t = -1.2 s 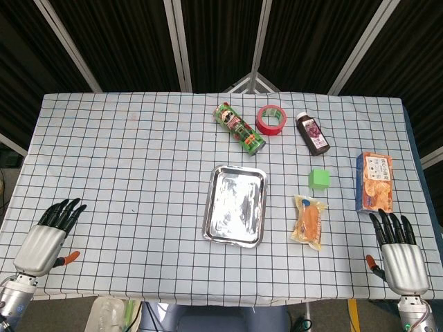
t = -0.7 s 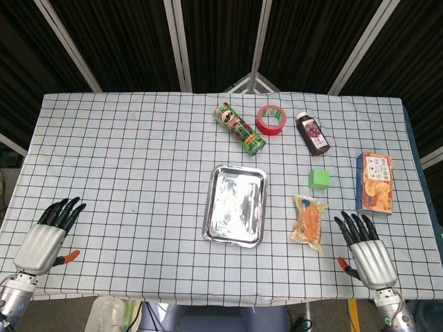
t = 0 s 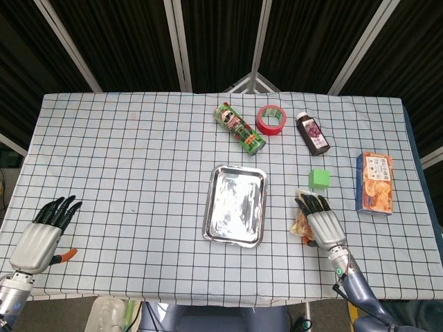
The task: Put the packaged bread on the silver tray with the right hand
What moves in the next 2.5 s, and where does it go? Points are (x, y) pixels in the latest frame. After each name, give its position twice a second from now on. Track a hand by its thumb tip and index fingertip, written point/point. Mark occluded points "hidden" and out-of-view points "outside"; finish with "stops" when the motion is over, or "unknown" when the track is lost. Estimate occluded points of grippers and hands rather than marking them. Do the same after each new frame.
packaged bread: (308, 219) (307, 223) (287, 221) (257, 218) (226, 216) (229, 214)
right robot hand: (303, 237)/(296, 199) (302, 237)/(295, 208) (284, 236)/(275, 211) (252, 233)/(239, 204) (219, 228)/(202, 194) (233, 225)/(226, 197)

